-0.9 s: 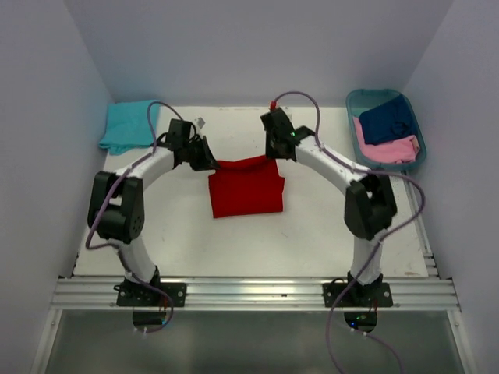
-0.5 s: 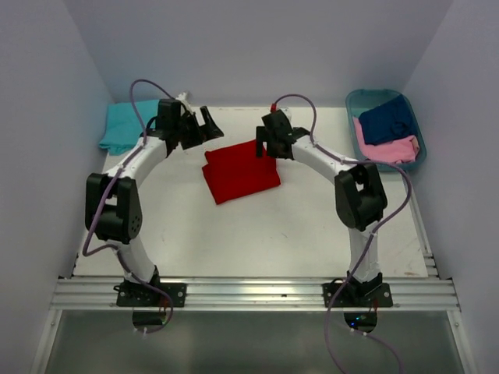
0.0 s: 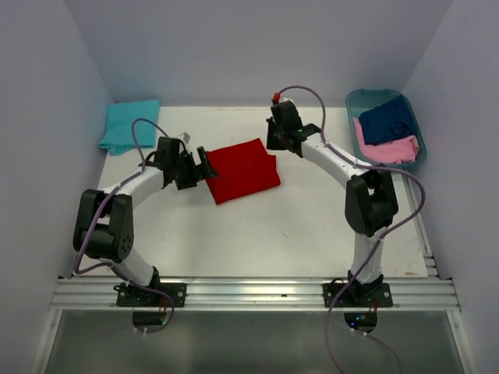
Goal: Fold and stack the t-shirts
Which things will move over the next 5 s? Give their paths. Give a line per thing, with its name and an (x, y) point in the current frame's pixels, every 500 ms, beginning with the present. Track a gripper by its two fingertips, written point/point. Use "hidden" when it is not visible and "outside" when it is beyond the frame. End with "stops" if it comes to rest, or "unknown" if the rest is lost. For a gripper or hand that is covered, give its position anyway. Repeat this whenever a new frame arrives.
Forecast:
red t-shirt: (242, 171) (242, 171) (244, 170) (246, 175) (198, 138) (144, 108) (128, 93) (127, 101) (127, 105) (133, 117) (133, 118)
robot's left gripper: (197, 183)/(217, 175) (201, 185)/(218, 174) (223, 175)/(237, 164) (239, 173)/(240, 173) (201, 132)/(201, 131) (124, 104)/(124, 103) (125, 83)/(125, 83) (133, 111)/(133, 111) (132, 113)/(132, 112) (132, 123)/(132, 123) (129, 129)/(128, 109)
robot's right gripper: (269, 144)/(269, 144) (257, 169)/(257, 169) (257, 171)/(257, 171) (257, 172)/(257, 172) (258, 156)/(276, 155) (274, 187)/(293, 185) (281, 194)/(300, 193) (282, 198)/(301, 196) (283, 200)/(301, 199) (282, 203)/(300, 202) (279, 203)/(297, 202)

